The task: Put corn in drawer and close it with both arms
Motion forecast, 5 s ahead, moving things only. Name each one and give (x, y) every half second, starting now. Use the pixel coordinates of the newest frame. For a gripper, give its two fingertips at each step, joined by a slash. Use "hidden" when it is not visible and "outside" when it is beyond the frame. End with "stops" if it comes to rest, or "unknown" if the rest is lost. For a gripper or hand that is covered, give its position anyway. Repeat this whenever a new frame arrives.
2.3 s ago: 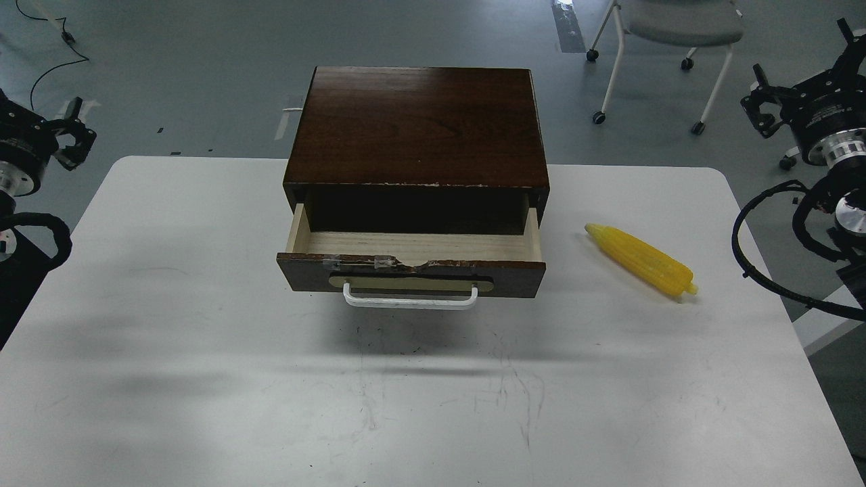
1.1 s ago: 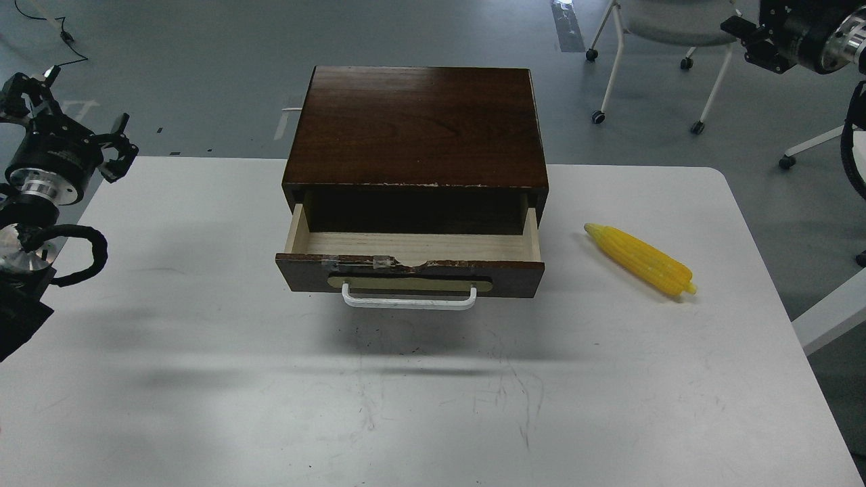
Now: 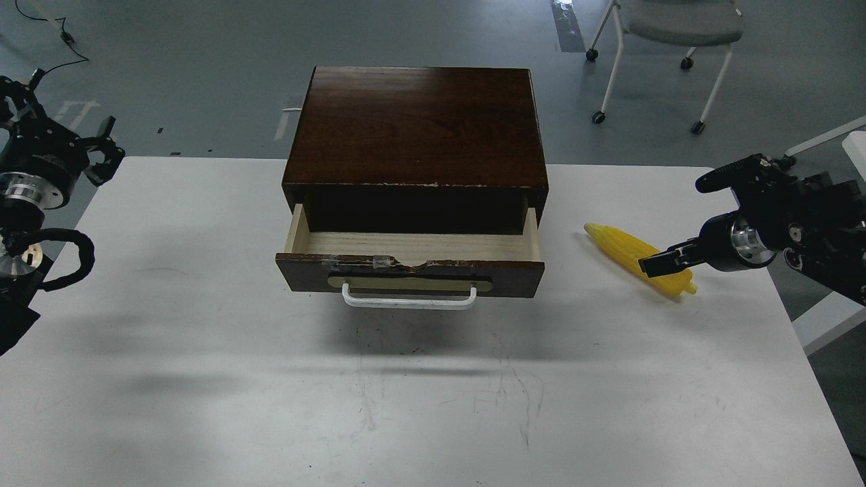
yellow corn cob: (641, 261) (641, 261) (582, 192) (504, 103) (407, 153) (390, 211) (408, 241) stops
robot's left gripper: (29, 74)/(97, 115) (30, 79)/(98, 119) (29, 82)/(97, 123) (31, 87)/(97, 127) (22, 83)/(89, 126) (4, 82)/(73, 125) (1, 77)/(71, 120) outside/(39, 86) outside (430, 197)/(430, 197) (419, 329)/(419, 329)
robot's right gripper: (639, 266)/(684, 248) (618, 262)/(653, 247) (634, 254)/(639, 251) (548, 81)/(552, 78) (396, 192)/(396, 186) (415, 244)/(411, 197) (399, 243)/(400, 182) outside outside outside/(722, 3) (750, 16)/(684, 60)

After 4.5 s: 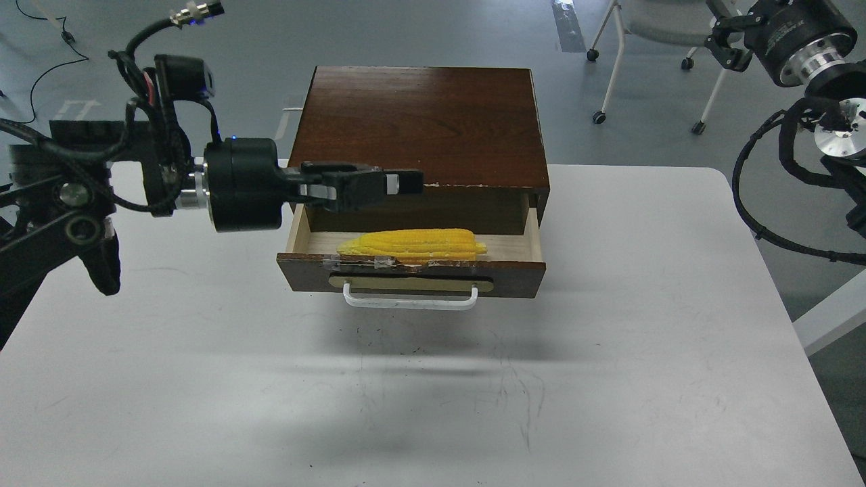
yellow corn cob: (413, 245) (413, 245) (413, 245) (413, 234) (413, 223) (413, 208) hidden hidden hidden hidden hidden
wooden drawer with white handle: (411, 253) (411, 253) (411, 253) (412, 244) (412, 235) (413, 222) (414, 214) stops
robot's left gripper: (433, 205)/(433, 205) (418, 328)/(418, 328) (400, 321)/(400, 321) (394, 308)/(394, 308) (385, 281)/(385, 281) (371, 263)/(371, 263) (369, 246)/(369, 246) (369, 239)/(369, 239) (378, 241)/(378, 241) stops
robot's right gripper: outside/(723, 5) (749, 18)/(684, 62) (745, 26)/(682, 70) (740, 26)/(678, 71) (743, 19)/(680, 65) (743, 16)/(679, 62) stops

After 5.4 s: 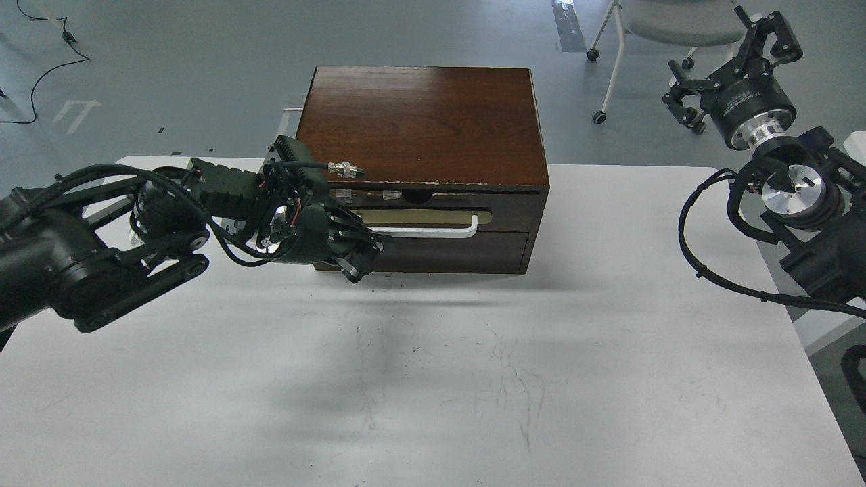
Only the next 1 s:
robot's left gripper: (382, 238)/(382, 238) (386, 238)/(386, 238) (408, 97)/(384, 117)

